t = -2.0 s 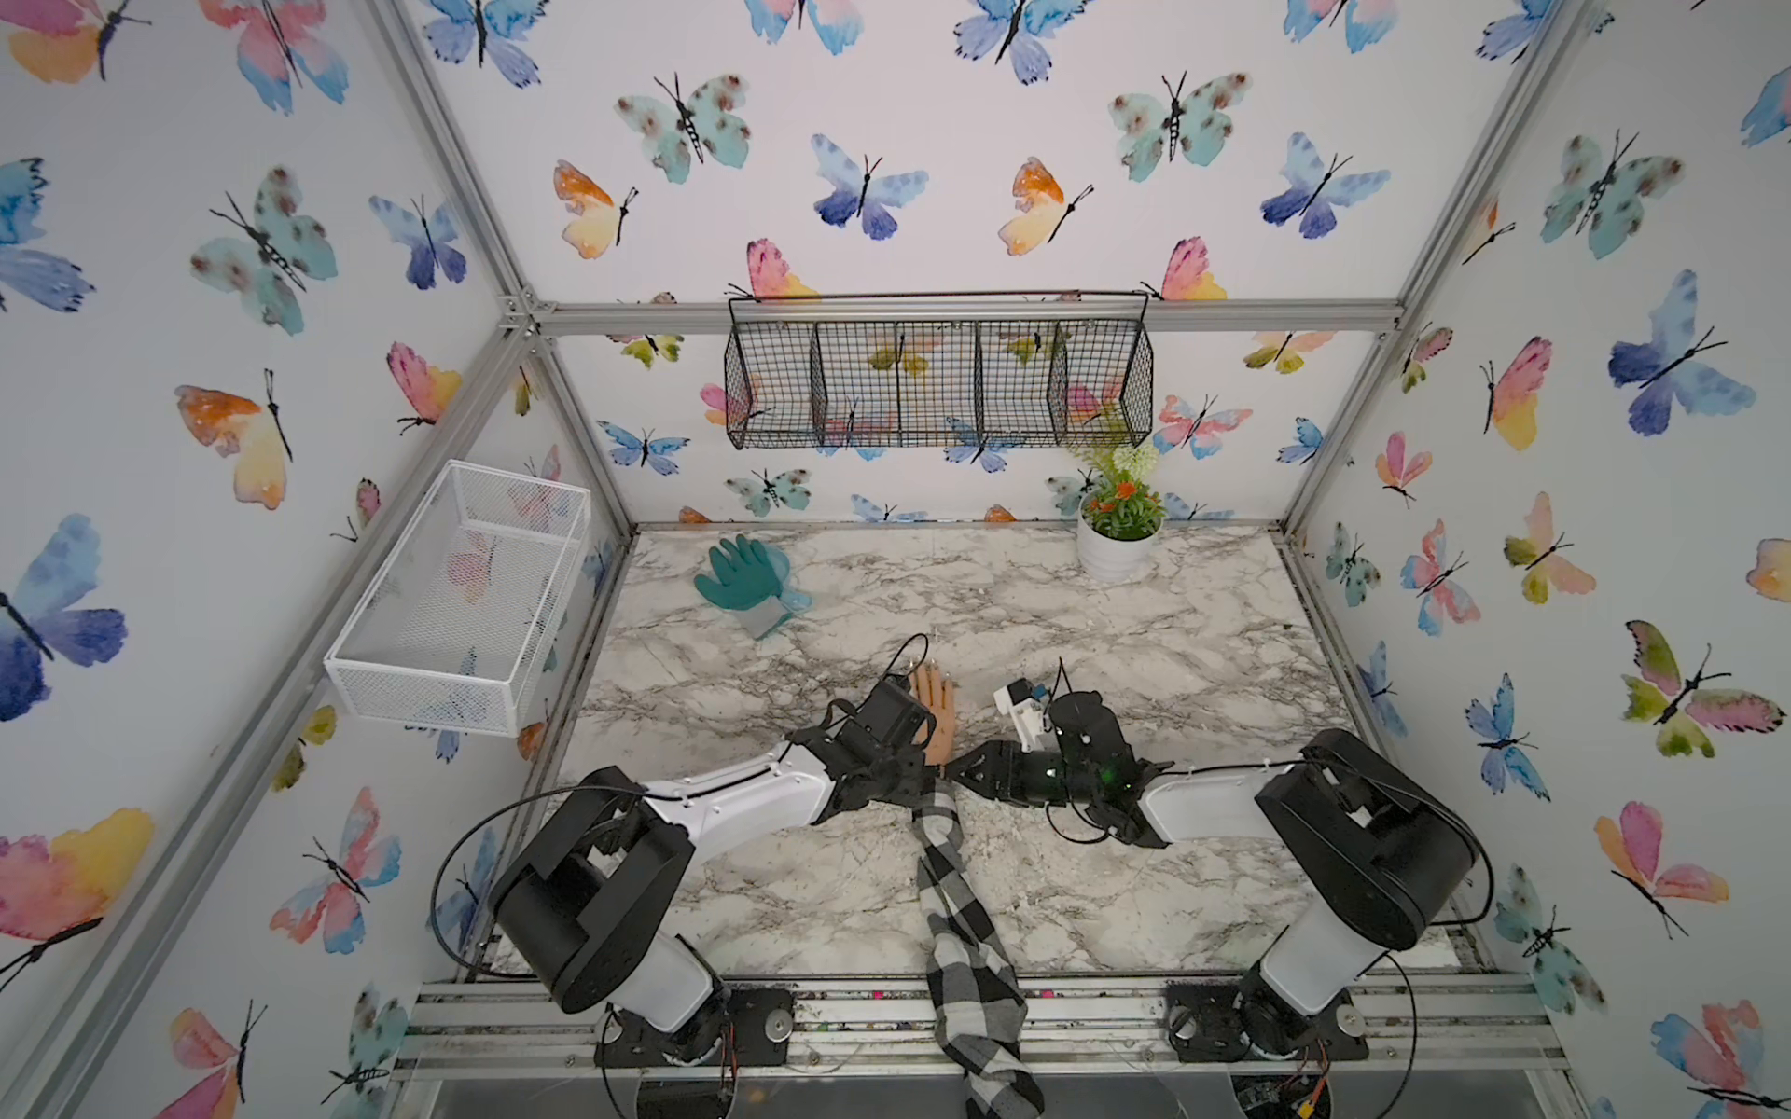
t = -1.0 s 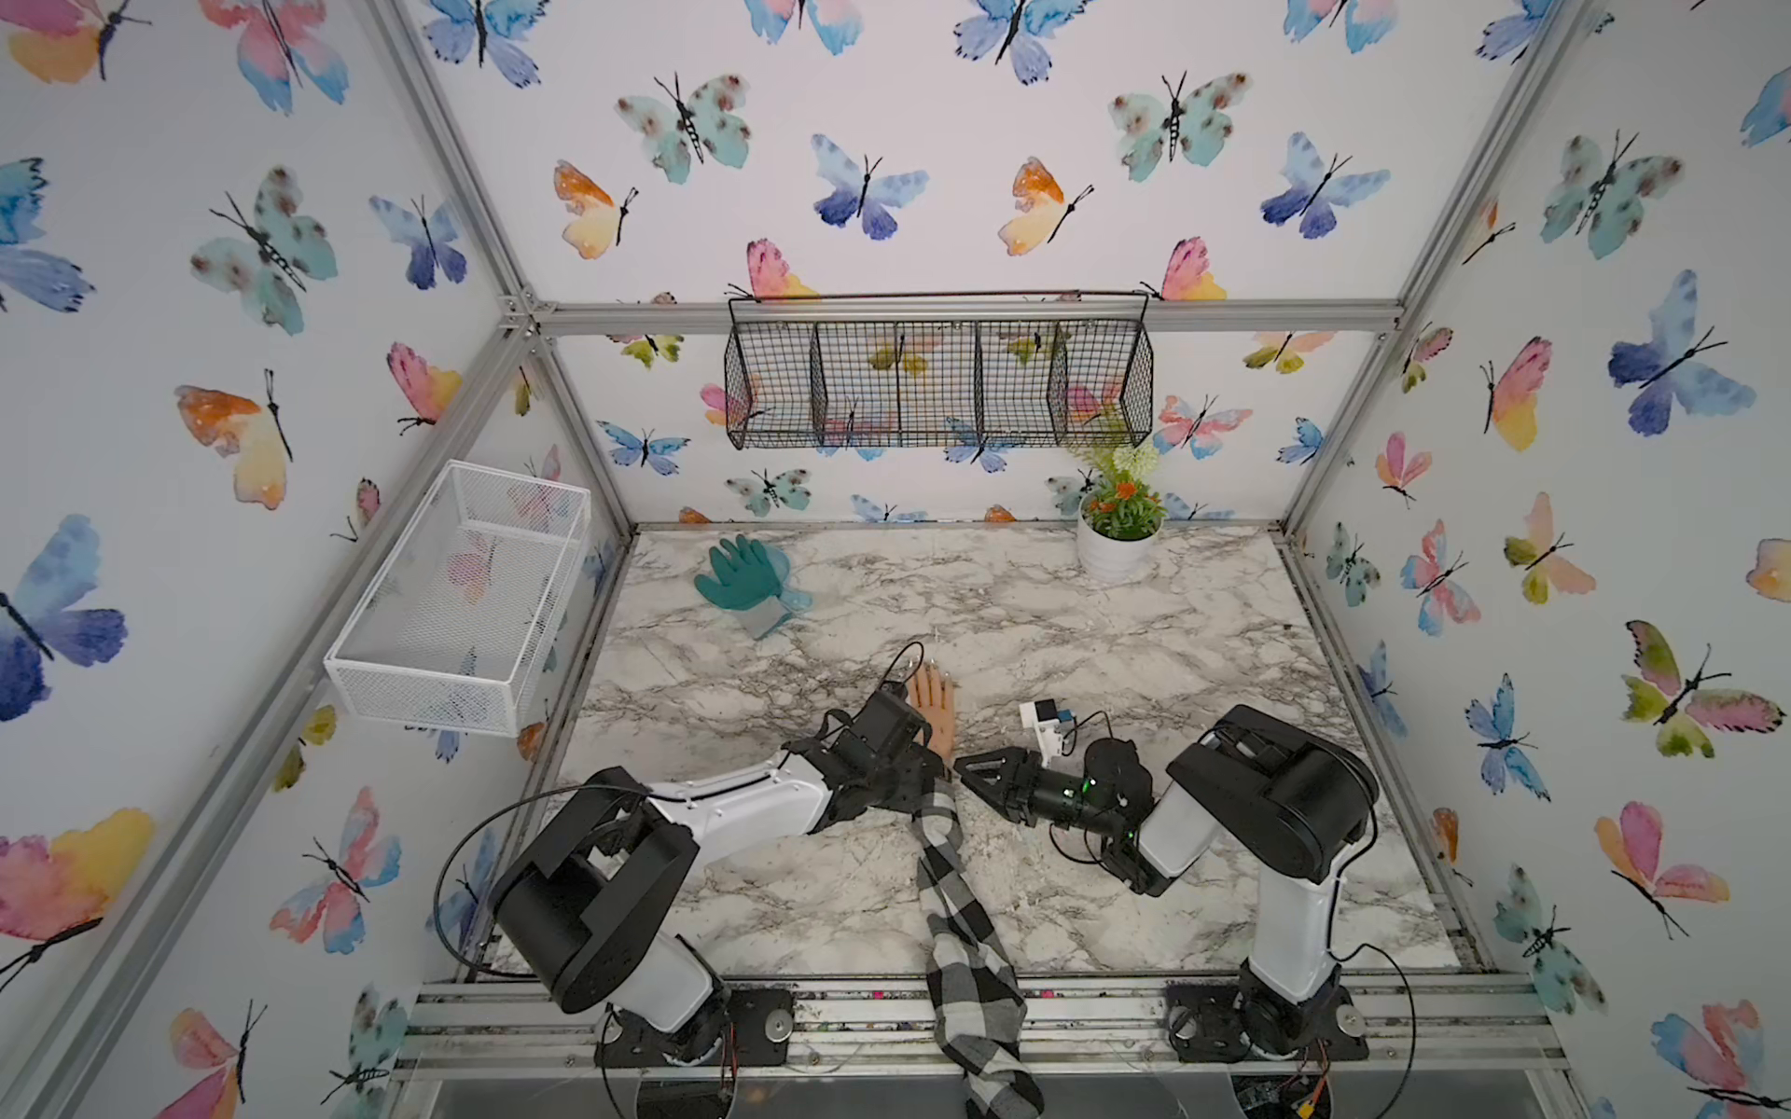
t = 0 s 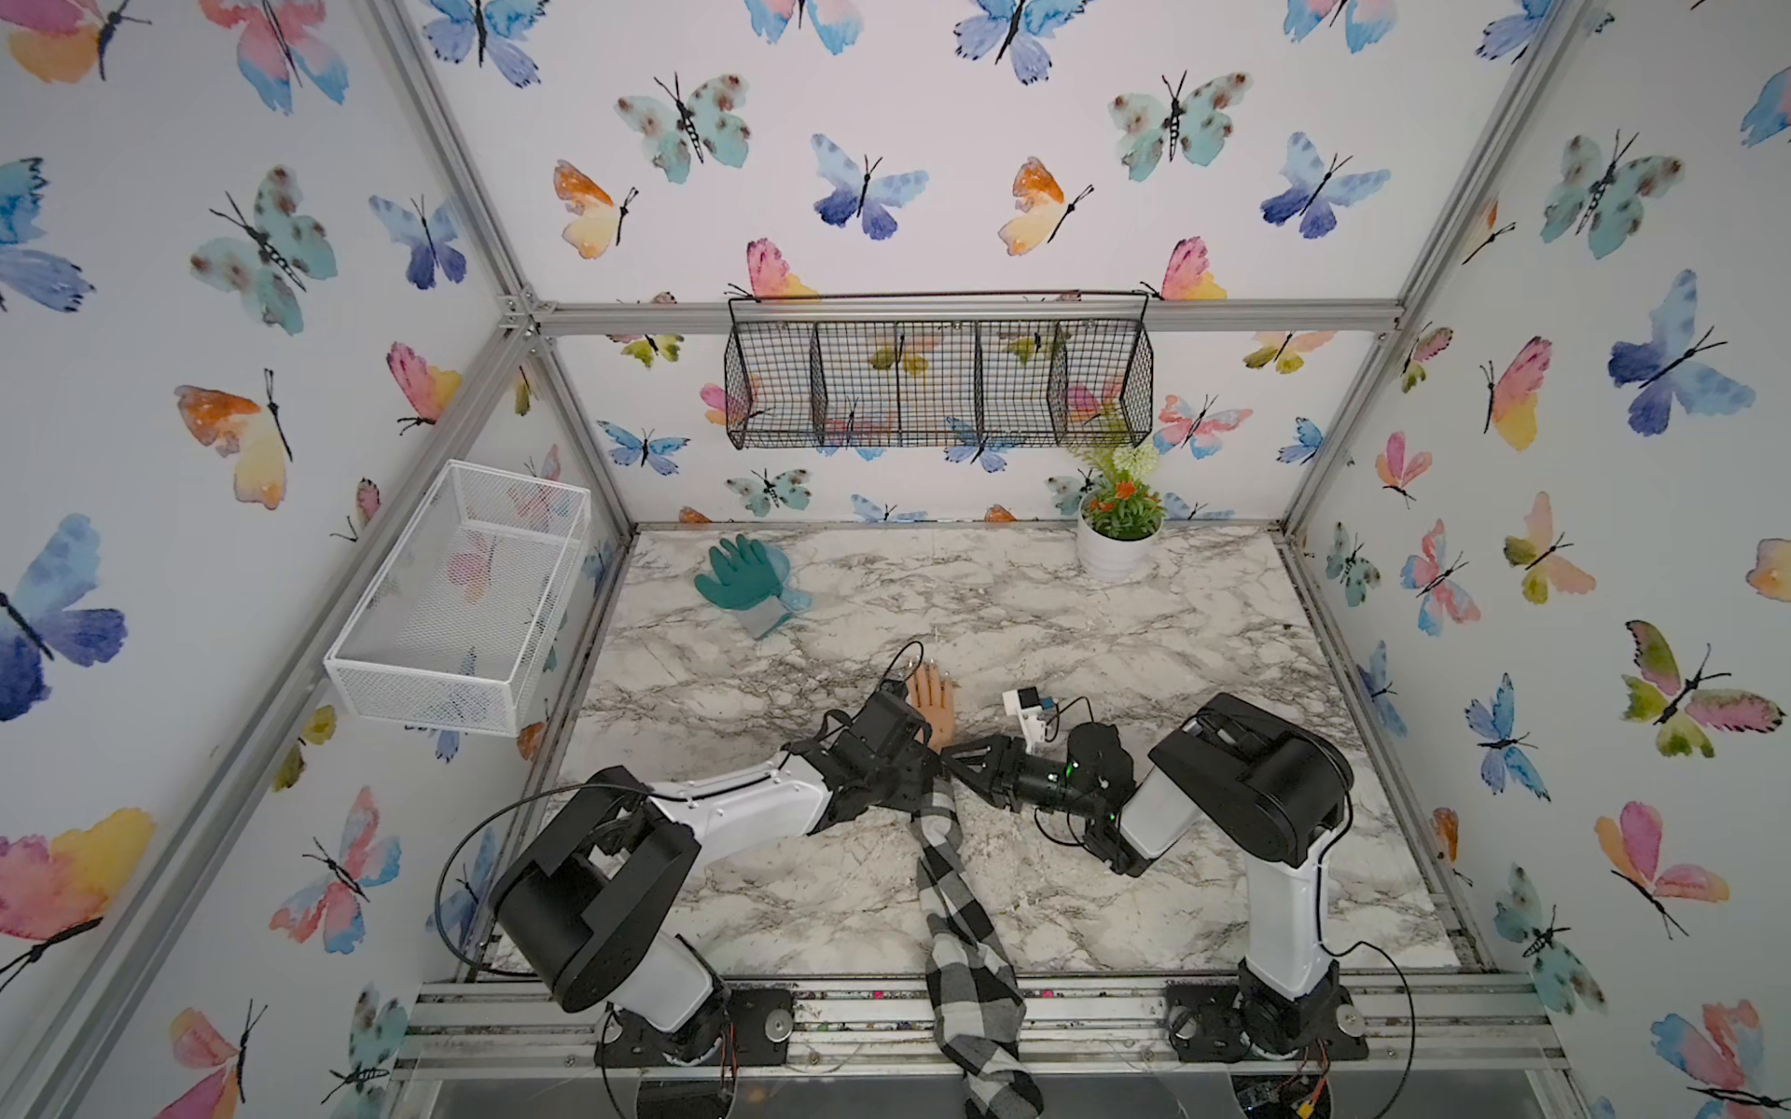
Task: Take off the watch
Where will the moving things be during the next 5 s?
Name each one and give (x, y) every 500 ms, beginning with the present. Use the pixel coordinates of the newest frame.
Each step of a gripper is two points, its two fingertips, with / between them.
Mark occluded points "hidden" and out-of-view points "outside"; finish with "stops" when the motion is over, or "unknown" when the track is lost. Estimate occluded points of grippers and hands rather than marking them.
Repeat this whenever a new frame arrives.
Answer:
left gripper: (923, 800)/(935, 778) (918, 800)/(926, 778) (865, 778)/(868, 755) (907, 739)/(912, 713) (913, 750)/(915, 728) (921, 750)/(921, 731) (918, 756)/(921, 736) (918, 758)/(921, 739) (917, 765)/(923, 743) (913, 774)/(918, 753) (925, 806)/(929, 784)
right gripper: (935, 753)/(940, 767) (921, 736)/(926, 753) (946, 753)/(951, 769) (949, 744)/(957, 764) (943, 744)/(951, 764) (939, 744)/(947, 764) (920, 741)/(928, 763) (907, 738)/(915, 761) (942, 741)/(953, 763) (979, 778)/(988, 797) (949, 766)/(959, 787)

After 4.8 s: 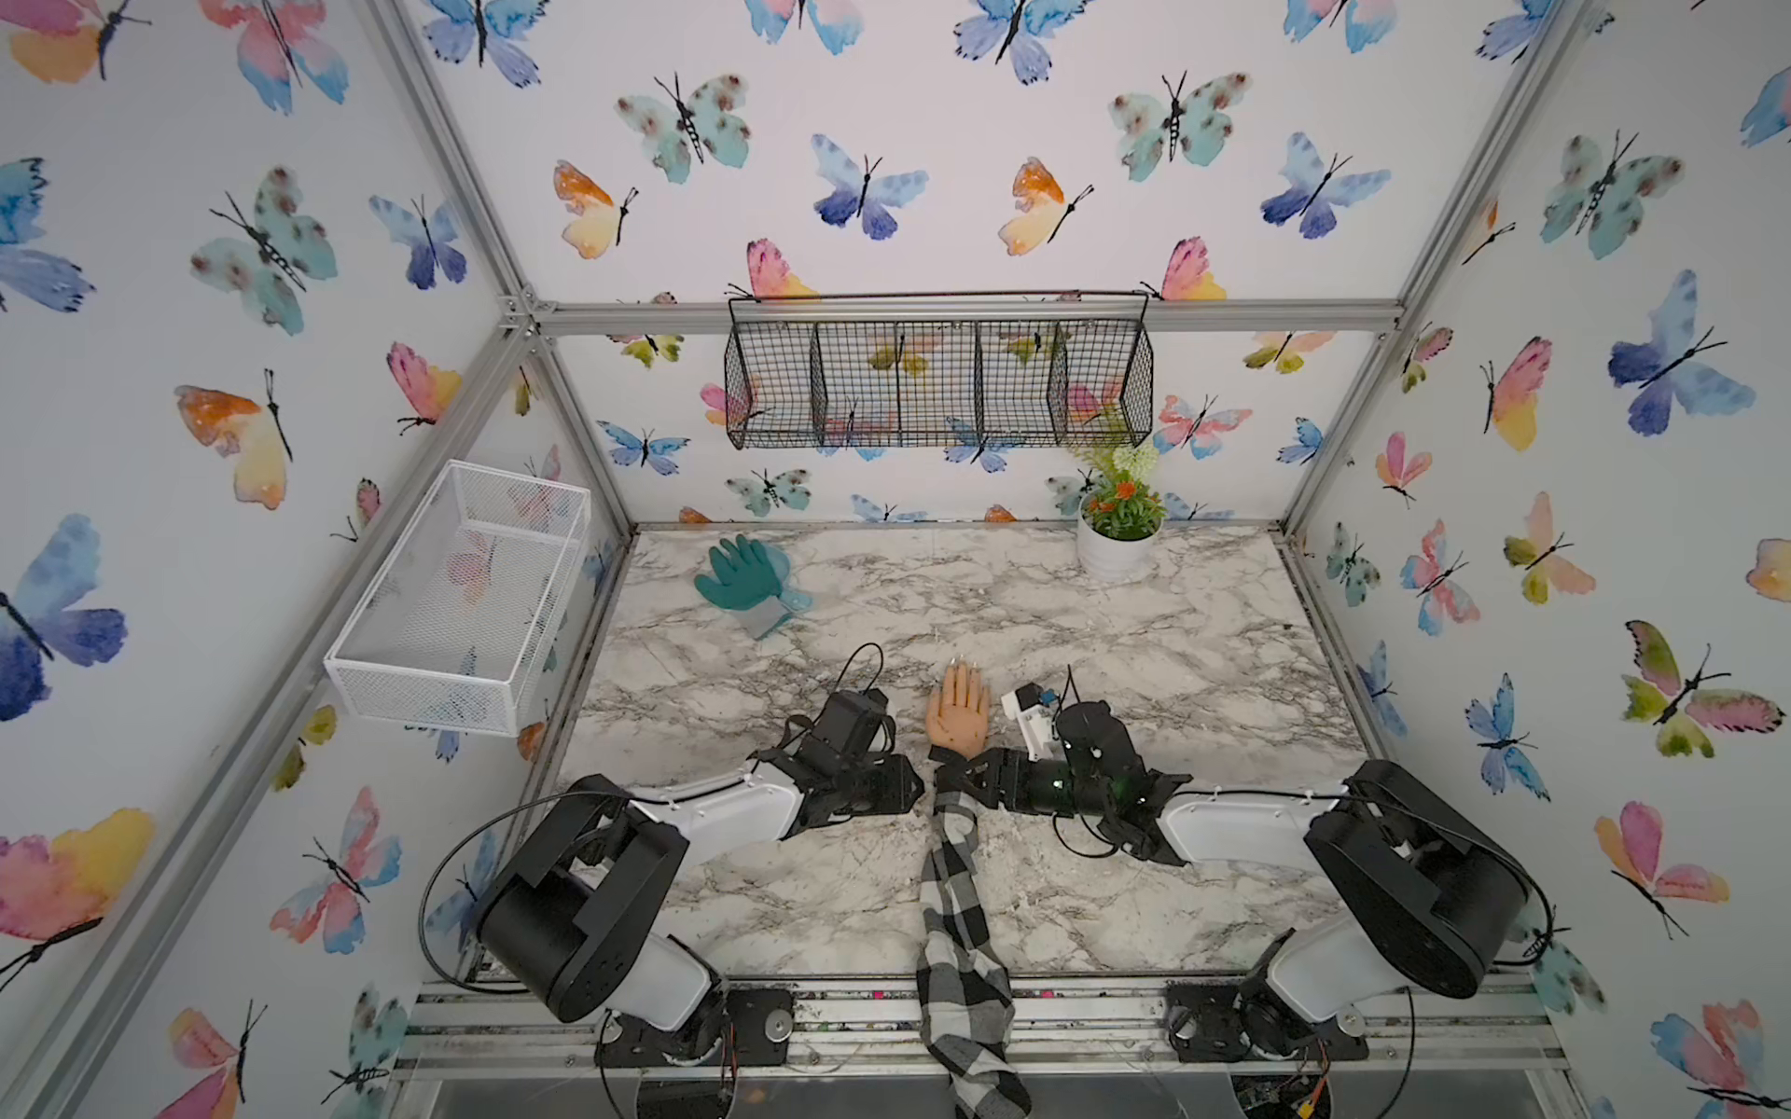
left gripper: (918, 803)/(923, 783) (935, 811)/(937, 786) (935, 811)/(937, 786) (935, 811)/(937, 786) (924, 804)/(930, 777) (923, 799)/(931, 770) (950, 810)/(954, 779) stops

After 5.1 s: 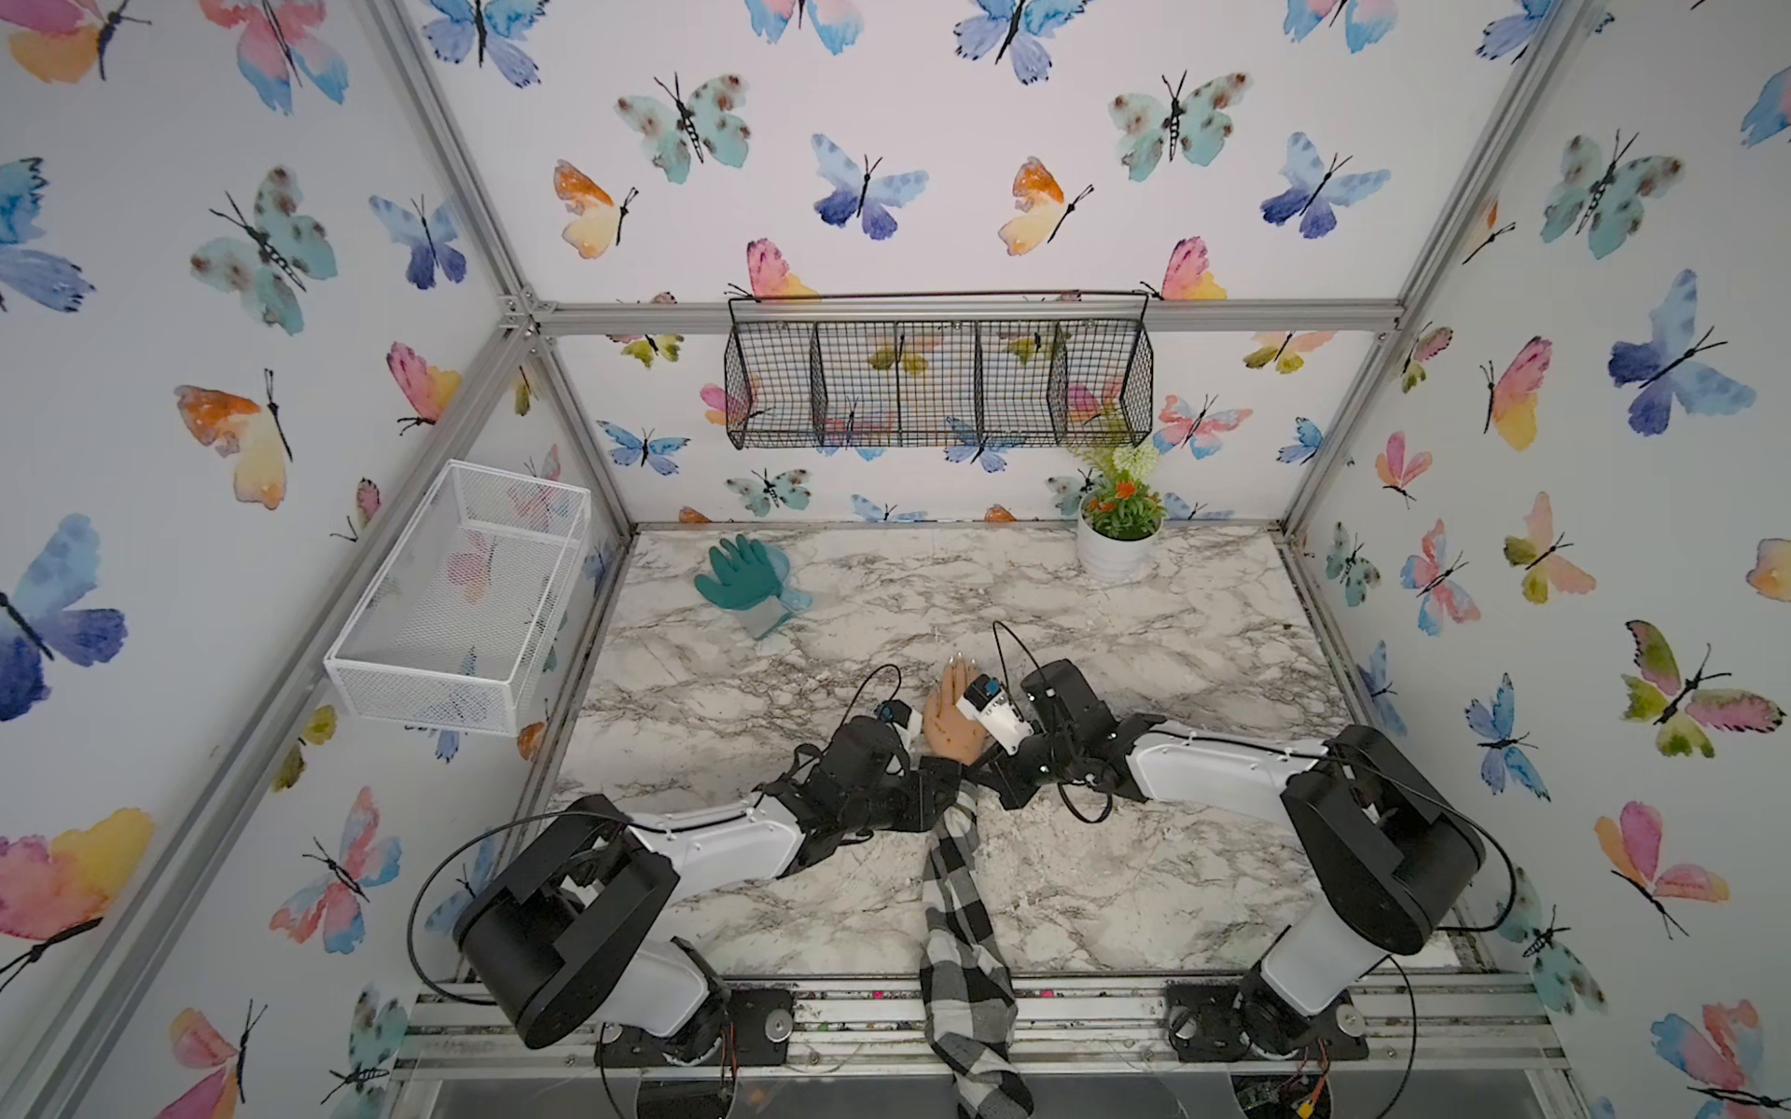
left gripper: (943, 814)/(946, 783) (944, 814)/(947, 783) (937, 811)/(940, 781) (935, 811)/(938, 781) (935, 811)/(937, 781) (935, 811)/(937, 781) (908, 811)/(915, 785) (898, 803)/(905, 778) (905, 789)/(911, 766) (907, 788)/(914, 768) (935, 765)/(939, 746)

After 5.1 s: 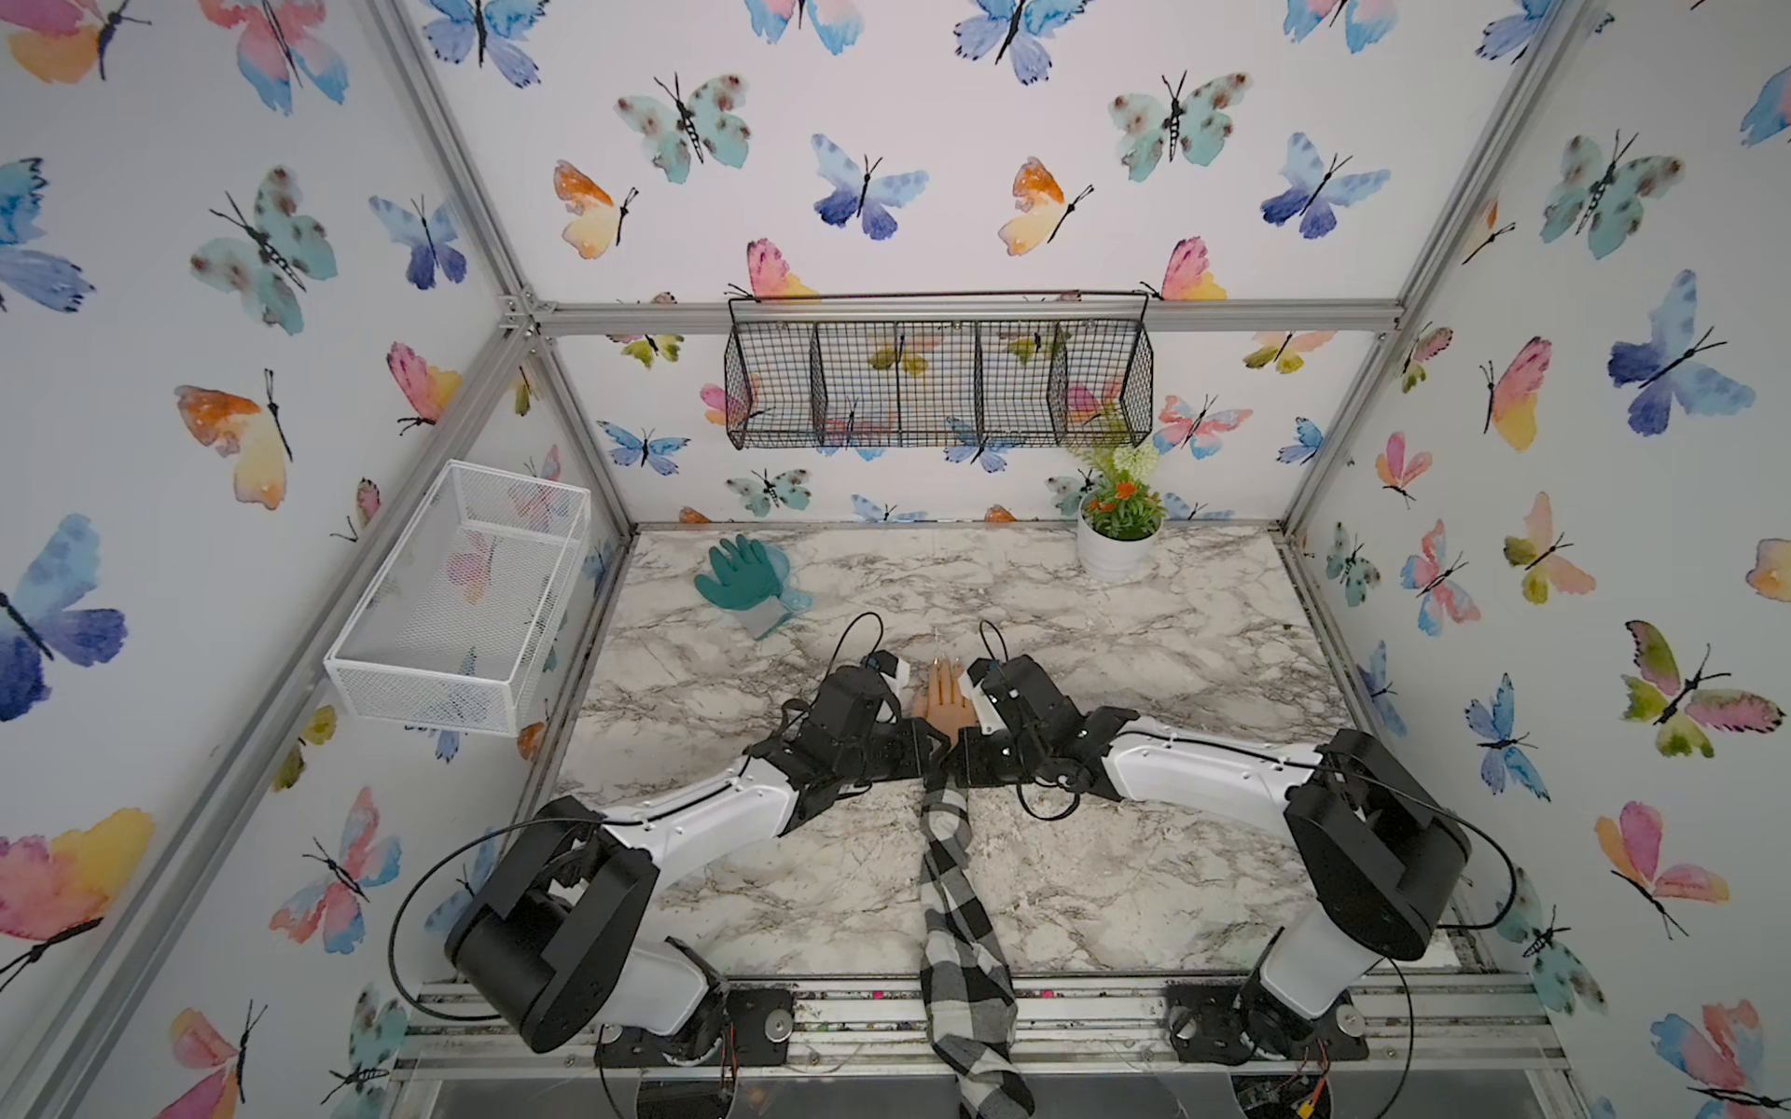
left gripper: (940, 761)/(943, 741) (930, 768)/(934, 748) (907, 789)/(915, 769) (946, 764)/(949, 744) (966, 767)/(968, 744) (936, 771)/(941, 752) (918, 786)/(924, 764) stops
right gripper: (949, 755)/(954, 778) (952, 756)/(958, 777) (968, 758)/(974, 775) (968, 758)/(974, 775) (988, 755)/(993, 772) (988, 775)/(996, 789) (961, 759)/(973, 776) (938, 749)/(952, 769) (924, 746)/(937, 768) (946, 754)/(957, 772) (952, 757)/(962, 774)

